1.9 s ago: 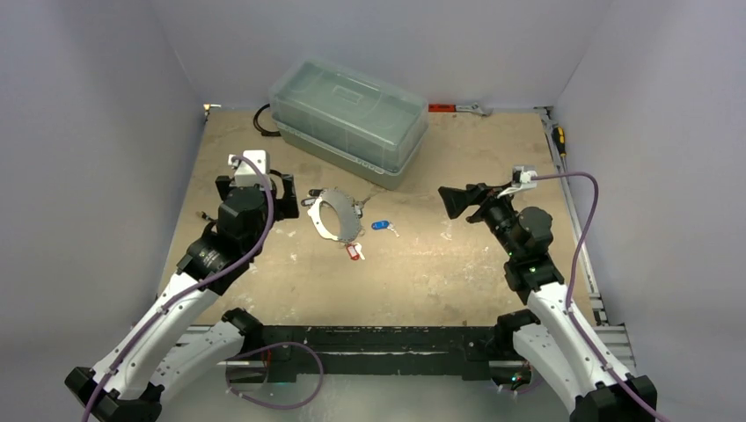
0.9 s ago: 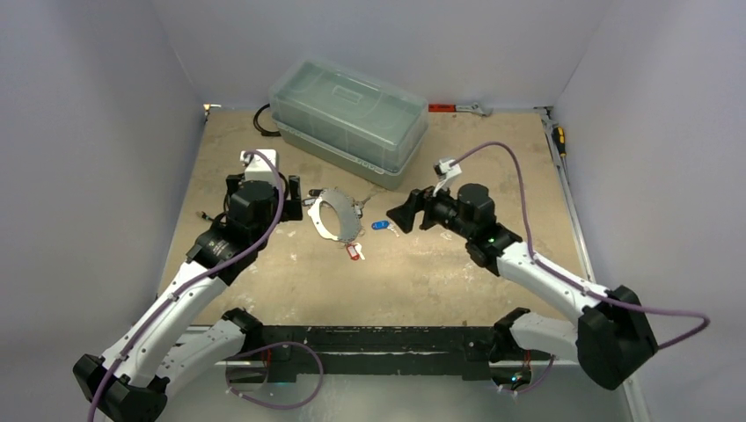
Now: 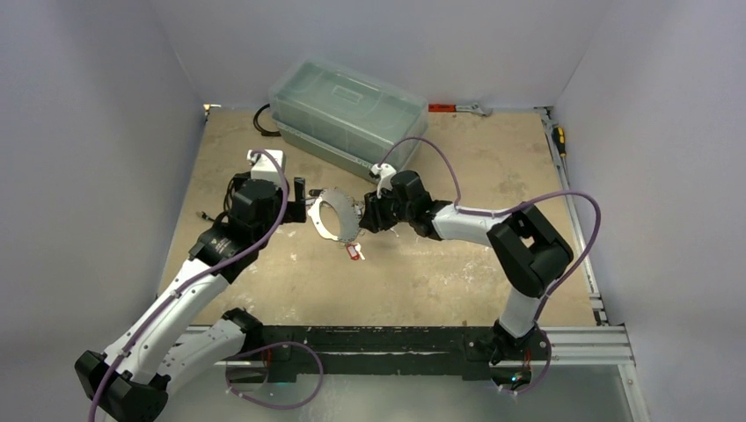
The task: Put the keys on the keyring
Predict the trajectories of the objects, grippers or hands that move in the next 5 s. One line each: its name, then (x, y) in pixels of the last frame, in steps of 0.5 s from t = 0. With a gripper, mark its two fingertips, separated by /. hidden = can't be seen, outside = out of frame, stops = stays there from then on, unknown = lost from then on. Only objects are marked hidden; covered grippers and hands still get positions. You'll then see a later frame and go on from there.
robot's left gripper: (262, 194)/(300, 197) (264, 194)/(302, 197) (264, 193)/(302, 197) (264, 193)/(302, 196) (264, 193)/(302, 196) (276, 194)/(311, 200) (285, 196)/(318, 204) stops
robot's right gripper: (360, 224)/(368, 219) (360, 228)/(368, 223) (357, 227)/(364, 221) (354, 231)/(360, 225) (355, 230)/(355, 230) (367, 226)/(367, 226) (360, 237)/(384, 228) (359, 238)/(376, 247) (355, 235)/(362, 244) (365, 227)/(371, 235) (365, 229)/(369, 233)

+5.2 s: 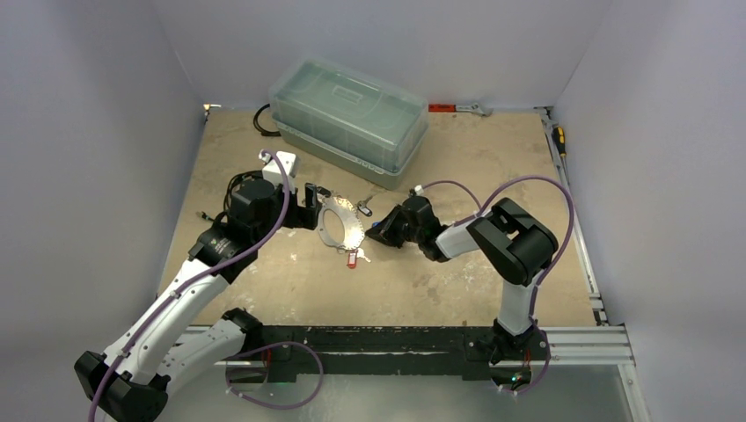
large metal keyring with tagged keys: (340, 224) (348, 228) (359, 231) (372, 233) (382, 236) (390, 236) (398, 230) (389, 236) (387, 239) (384, 240) (376, 245)
robot's left gripper: (287, 196)/(320, 204) (289, 196)/(321, 205) (301, 188)/(331, 202) (324, 174)/(347, 202) (343, 186)/(357, 215) (376, 212)/(383, 241) (391, 206)/(402, 232) (395, 204)/(407, 229) (396, 210)/(400, 220) (397, 226)/(398, 227) (389, 221)/(390, 223)
robot's right gripper: (368, 232)/(368, 233) (376, 232)/(376, 233) (378, 210)/(378, 209) (388, 207)/(388, 207) (393, 209)/(393, 209) (398, 207)/(398, 207) (400, 204)/(400, 204) (399, 207)/(399, 207) (397, 214)/(397, 214) (398, 225)/(398, 224) (405, 239)/(410, 217)

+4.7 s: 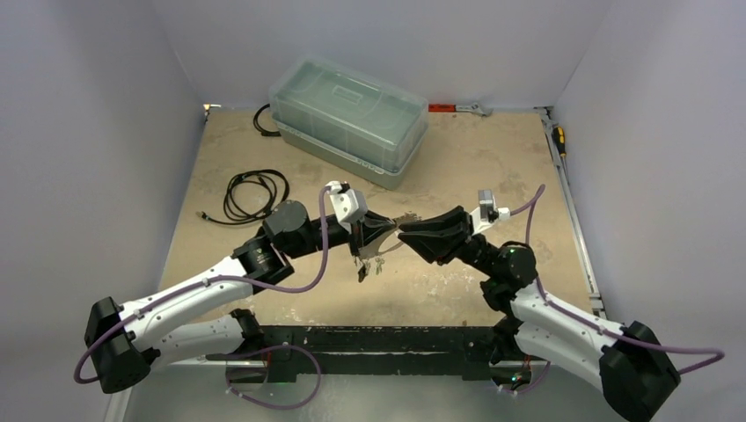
large metal keyring with tagged keys: (384, 239) (370, 249) (366, 257) (364, 262) (362, 264) (359, 269) (362, 268) (369, 264) (369, 266) stops
robot's left gripper: (396, 222)/(396, 223) (384, 233)/(385, 235) (379, 247)/(379, 249) (379, 250)/(379, 252) (377, 252)/(377, 253) (374, 254)/(374, 255) (368, 243)/(372, 258) (349, 215)/(362, 242) (367, 230)/(373, 260) (378, 243)/(380, 256) (384, 249)/(384, 261)
robot's right gripper: (400, 234)/(400, 225) (400, 236)/(410, 205) (380, 256)/(385, 225) (377, 257)/(380, 232) (377, 250)/(378, 243) (375, 252)/(375, 248) (374, 254)/(374, 254) (384, 247)/(384, 247) (385, 252)/(385, 252) stops

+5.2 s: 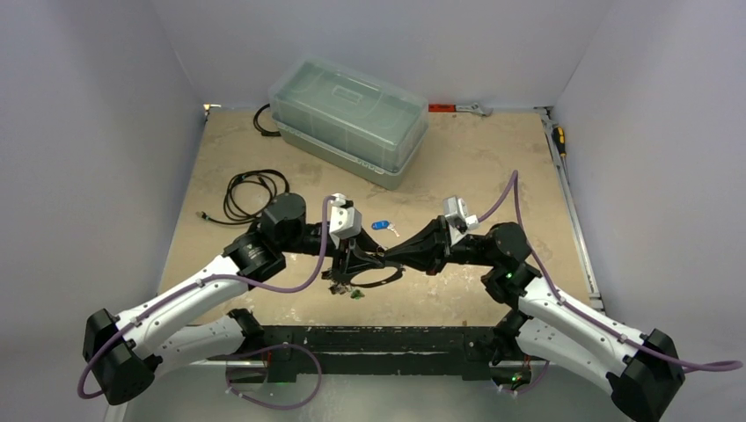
robot's left gripper: (385, 253)/(385, 264) (384, 261)/(384, 263) (379, 240)/(380, 249) (379, 241)/(380, 246) (381, 243)/(381, 244) (380, 239)/(381, 240) (370, 245)/(371, 246) (363, 248)/(364, 249) (361, 248)/(361, 250) (361, 250)/(362, 252) (353, 222)/(366, 255)
robot's right gripper: (384, 254)/(384, 254) (383, 249)/(383, 248) (382, 247)/(382, 246) (383, 246)/(383, 246) (383, 245)/(383, 244) (385, 259)/(384, 234) (385, 243)/(393, 216) (374, 245)/(383, 217) (373, 260)/(375, 229) (364, 262)/(364, 261) (371, 251)/(371, 248)

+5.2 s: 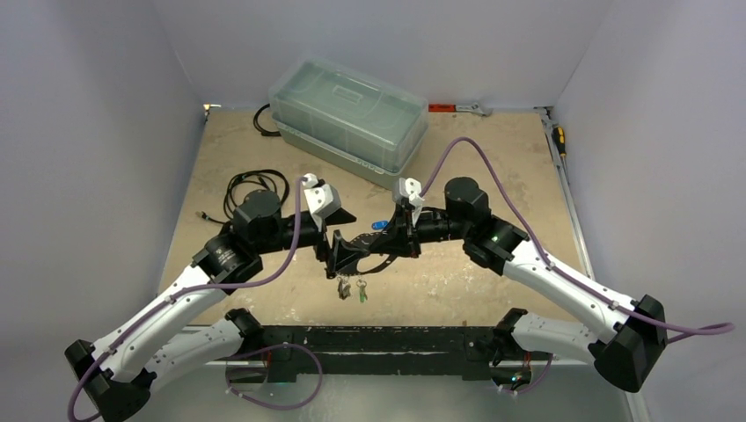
large metal keyring with tagged keys: (366, 253) (367, 242) (361, 230) (351, 219) (344, 214) stops
robot's left gripper: (358, 220)/(370, 251) (360, 224)/(367, 244) (367, 236)/(369, 242) (350, 224)/(353, 231) (344, 222)/(348, 227) stops
robot's right gripper: (369, 247)/(370, 245) (366, 239)/(366, 236) (373, 230)/(373, 228) (379, 210)/(390, 190) (391, 212)/(408, 207) (376, 218)/(389, 215) (378, 227)/(387, 225) (381, 223)/(388, 222) (378, 222)/(386, 220) (382, 219)/(383, 219) (383, 217)/(384, 217)

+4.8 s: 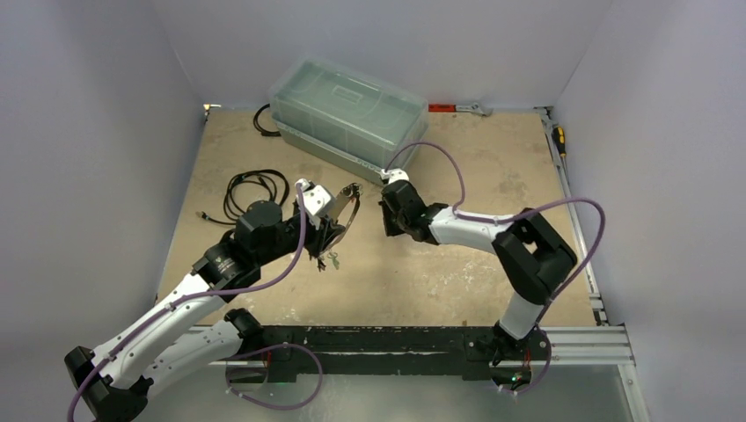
robot's right gripper: (387, 224)/(387, 224) (374, 225)/(390, 220) (378, 216)/(395, 208) (371, 222)/(385, 215) (378, 229)/(388, 223) (384, 229)/(386, 228) (385, 226)/(385, 226) (383, 231)/(395, 223) (384, 236)/(396, 227) (388, 233)/(392, 229) (390, 230)/(390, 229)

